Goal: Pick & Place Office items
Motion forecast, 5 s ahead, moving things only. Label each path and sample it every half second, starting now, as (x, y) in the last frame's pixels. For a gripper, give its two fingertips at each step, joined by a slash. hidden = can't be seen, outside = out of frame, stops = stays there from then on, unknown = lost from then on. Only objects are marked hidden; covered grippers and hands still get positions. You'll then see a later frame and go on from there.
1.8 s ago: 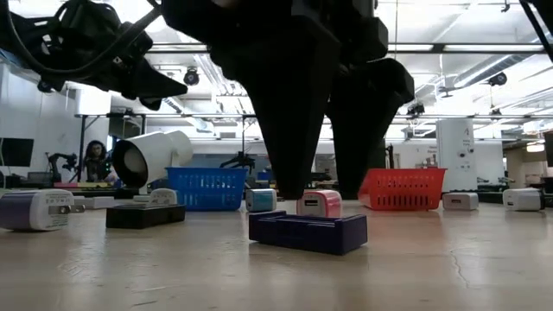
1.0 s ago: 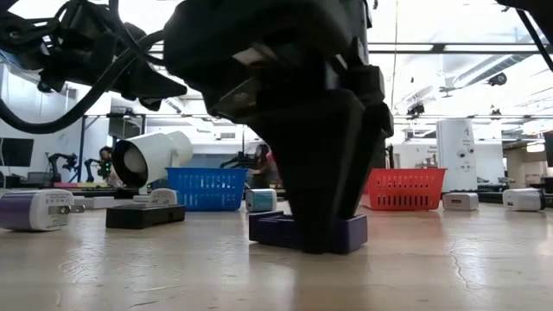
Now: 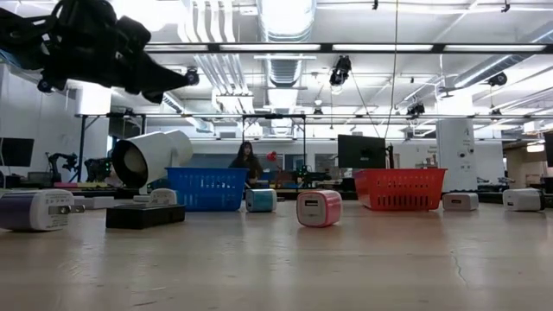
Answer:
dark purple rectangular holder: hidden (358, 21) (402, 29) (421, 23) (423, 33) (413, 56) (380, 109) (377, 150) (385, 181) (388, 194) (391, 200)
robot's left gripper: (189, 82)/(189, 82) (193, 88)/(193, 88) stops
robot's right gripper: outside (352, 27)/(348, 35) (397, 33)/(393, 40) (416, 29)/(410, 36) (420, 39)/(415, 47) (409, 55)/(406, 63) (376, 115)/(380, 117) (378, 161)/(380, 160) (382, 176)/(385, 173) (362, 129)/(367, 127) (398, 35)/(397, 37)

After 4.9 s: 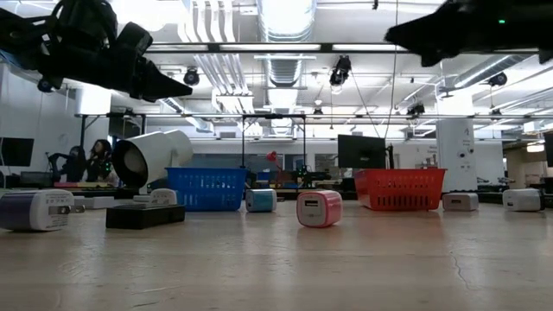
robot's left gripper: (192, 92)/(192, 92) (192, 92)/(192, 92) (192, 91)/(192, 91) (193, 90)/(193, 90) (193, 90)/(193, 90) (195, 80)/(195, 80) (191, 68)/(191, 68) (160, 115)/(160, 115) (52, 164)/(37, 154) (70, 138)/(28, 110) (68, 191)/(10, 173)
robot's right gripper: (386, 35)/(384, 39) (423, 16)/(423, 16) (429, 28)/(429, 28) (420, 66)/(420, 66) (435, 44)/(435, 44) (435, 42)/(435, 42) (435, 42)/(435, 42) (435, 42)/(435, 42) (435, 42)/(435, 42) (435, 40)/(435, 40) (438, 30)/(438, 30)

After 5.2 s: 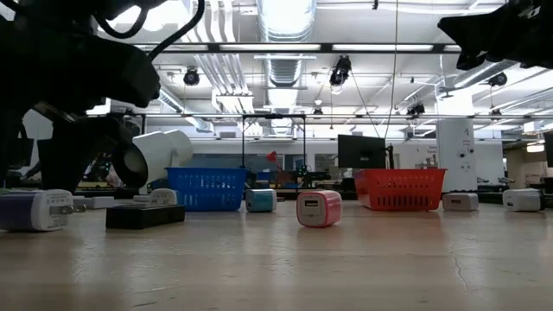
purple and white wall charger: (35, 210) (91, 141) (146, 73) (170, 40) (160, 61) (178, 96) (205, 153) hidden hidden hidden hidden
robot's left gripper: (60, 209)/outside (51, 224)/(17, 222) (150, 60)/(129, 42) (180, 54)/(173, 43) (166, 61)/(162, 52) (194, 105)/(195, 100) (215, 170)/(216, 171) (218, 141)/(220, 140) (212, 22)/(210, 17) (181, 41)/(181, 41) (169, 36)/(169, 36)
robot's right gripper: (439, 24)/(439, 24) (433, 31)/(433, 31) (432, 32)/(432, 32) (432, 33)/(432, 33) (432, 34)/(432, 34) (432, 34)/(432, 34) (431, 37)/(431, 37) (431, 37)/(431, 37) (431, 37)/(431, 37) (432, 33)/(432, 33) (431, 39)/(431, 39)

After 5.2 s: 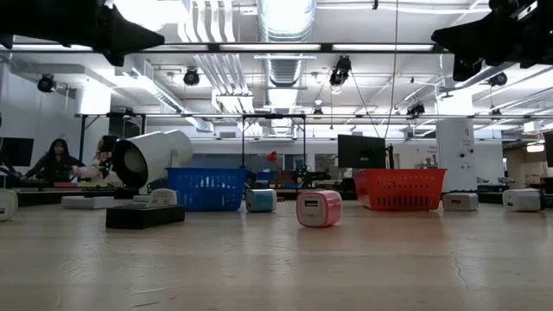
robot's left gripper: (164, 42)/(164, 41) (154, 36)/(154, 36) (158, 43)/(158, 43) (160, 42)/(160, 42) (162, 46)/(162, 46) (163, 50)/(163, 50) (164, 50)/(164, 50) (166, 53)/(166, 53) (178, 82)/(178, 82) (141, 142)/(137, 142) (113, 175)/(83, 172)
robot's right gripper: (432, 37)/(432, 37) (432, 35)/(432, 35) (432, 38)/(432, 38) (432, 38)/(432, 38) (430, 42)/(430, 42) (430, 42)/(430, 42) (430, 44)/(430, 44) (429, 49)/(429, 49) (427, 53)/(427, 53) stops

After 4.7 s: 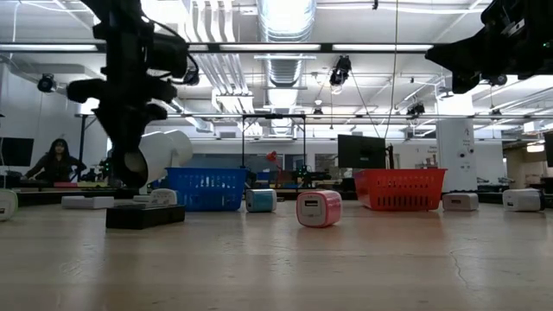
flat white box: (88, 202) (89, 202) (89, 202) (102, 185) (133, 142) (163, 94) (174, 77) (215, 82) (311, 106) (392, 134) (397, 155)
robot's left gripper: (132, 154)/(120, 152) (110, 185)/(74, 183) (105, 199)/(68, 199) (99, 209)/(78, 208) (124, 173)/(108, 172) (176, 95)/(167, 88) (165, 111)/(157, 104) (210, 50)/(208, 41) (324, 64)/(326, 59) (391, 137)/(394, 133) (396, 156)/(400, 152)
robot's right gripper: (426, 56)/(426, 56) (426, 55)/(426, 55) (426, 55)/(426, 55) (426, 55)/(426, 55) (426, 55)/(426, 55) (426, 56)/(426, 56) (426, 56)/(426, 56) (426, 51)/(426, 51) (427, 45)/(427, 45) stops

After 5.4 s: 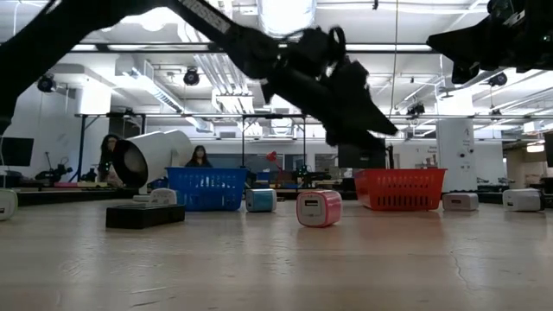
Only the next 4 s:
robot's left gripper: (384, 144)/(394, 129) (288, 18)/(288, 12) (184, 35)/(184, 35) (156, 44)/(156, 44) (153, 47)/(153, 47) (153, 39)/(153, 39) (152, 43)/(152, 43) (147, 45)/(147, 45) (147, 45)/(147, 45)
robot's right gripper: (427, 42)/(427, 42) (427, 42)/(427, 42) (427, 42)/(427, 42) (427, 42)/(427, 42) (426, 44)/(426, 44) (418, 53)/(418, 53) stops

